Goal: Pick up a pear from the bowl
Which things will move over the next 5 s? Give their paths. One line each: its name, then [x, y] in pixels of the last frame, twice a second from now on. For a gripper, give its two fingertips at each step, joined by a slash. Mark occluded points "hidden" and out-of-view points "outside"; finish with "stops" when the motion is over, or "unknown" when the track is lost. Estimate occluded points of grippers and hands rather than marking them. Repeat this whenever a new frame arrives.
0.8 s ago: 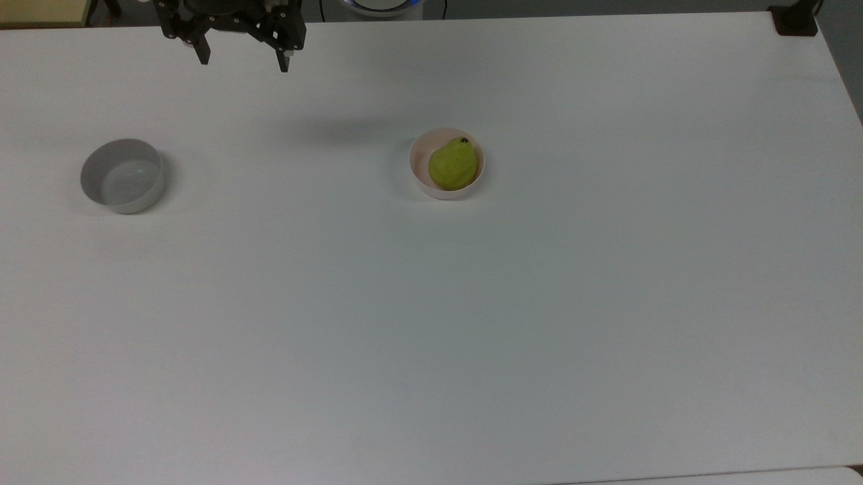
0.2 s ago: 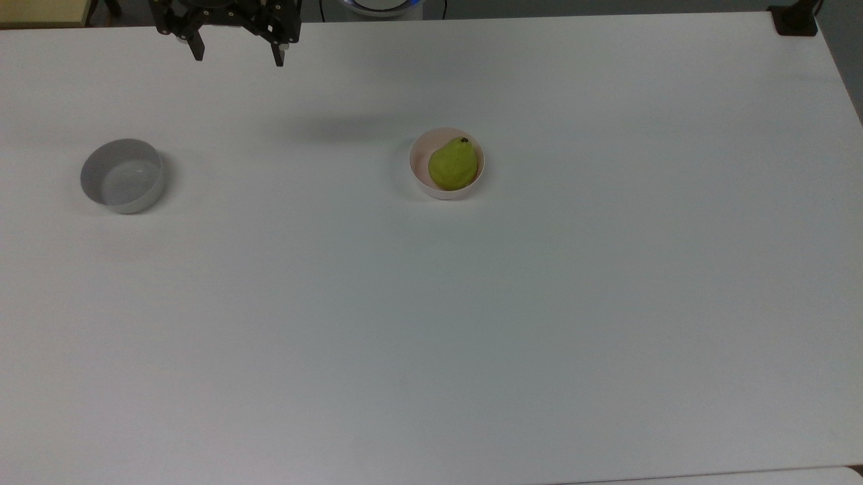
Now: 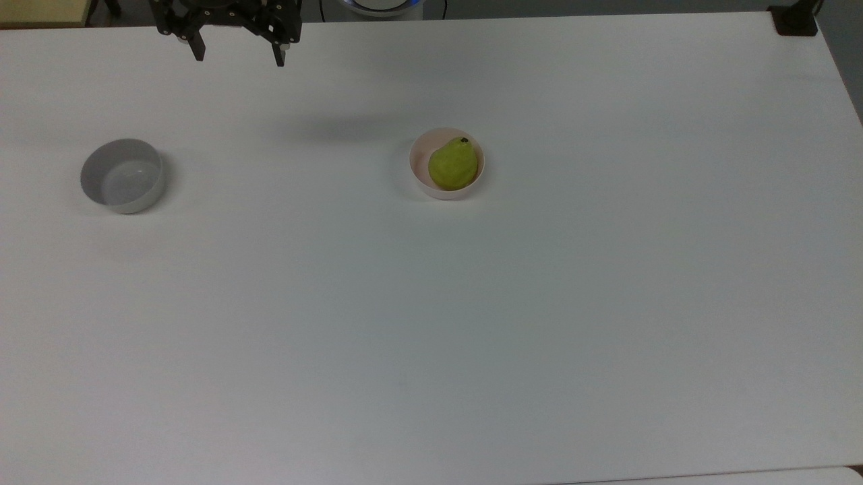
green pear: [453, 164] [453, 164] [453, 164] [453, 164] [453, 164] [449, 166] [451, 166] [453, 162] [448, 151] [406, 153] [302, 168]
gripper: [207, 57]/[279, 63] [240, 66]/[312, 67] [357, 84]/[426, 72] [422, 120]/[479, 103] [426, 148]/[475, 131] [428, 156]/[465, 142] [430, 158]/[464, 144] [435, 157]/[464, 145] [438, 133]/[469, 121] [384, 136]/[419, 127] [272, 144]/[309, 141]

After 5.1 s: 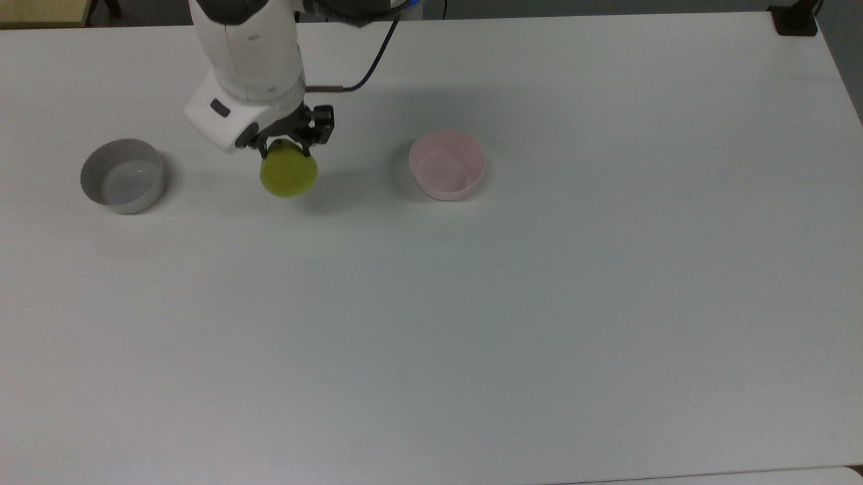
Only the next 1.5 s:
green pear: [289, 170] [297, 200] [301, 213] [301, 213]
gripper: [269, 151]/[306, 149] [282, 190]/[316, 188] [261, 187]/[323, 185] [203, 73]/[274, 79]

